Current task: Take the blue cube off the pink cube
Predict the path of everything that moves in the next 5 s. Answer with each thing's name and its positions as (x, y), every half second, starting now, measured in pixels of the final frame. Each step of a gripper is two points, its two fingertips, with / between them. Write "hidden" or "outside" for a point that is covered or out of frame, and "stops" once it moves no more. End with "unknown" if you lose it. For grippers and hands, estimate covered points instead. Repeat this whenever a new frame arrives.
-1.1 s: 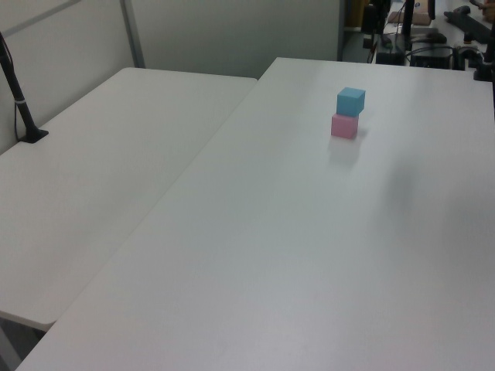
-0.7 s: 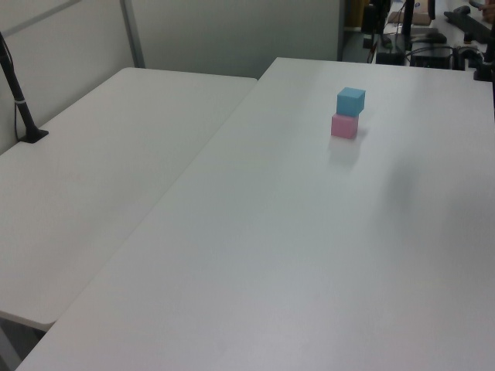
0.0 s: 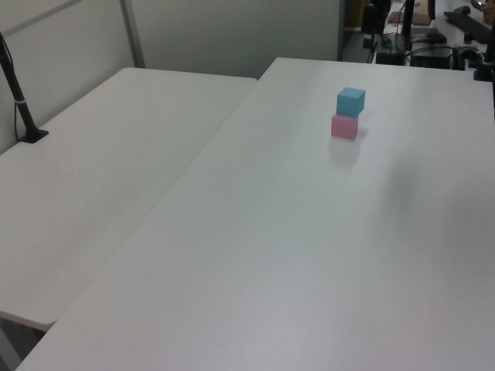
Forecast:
blue cube: (350, 102) (350, 102) (350, 102) (350, 102) (350, 102) (361, 101) (386, 99) (386, 125) (370, 149) (368, 158) (368, 158)
gripper: (389, 30)/(377, 43) (401, 23)/(393, 36) (395, 50)/(386, 63) (382, 80)/(368, 93) (378, 86)/(365, 98) (378, 85)/(369, 93) (408, 78)/(403, 87) (406, 107)/(403, 118) (388, 133)/(383, 144) (386, 132)/(378, 151) (403, 80)/(391, 98)

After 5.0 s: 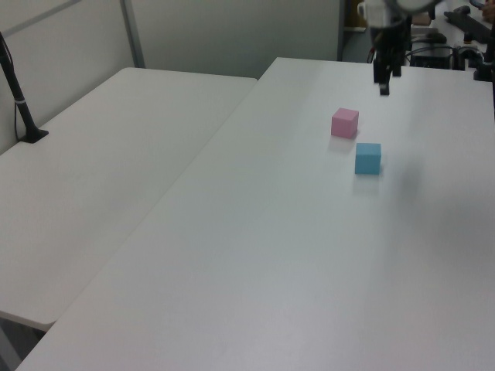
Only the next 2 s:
gripper: (406, 74)/(394, 91) (423, 23)/(407, 34) (415, 13)/(404, 24) (410, 14)/(403, 26) (410, 16)/(401, 26)

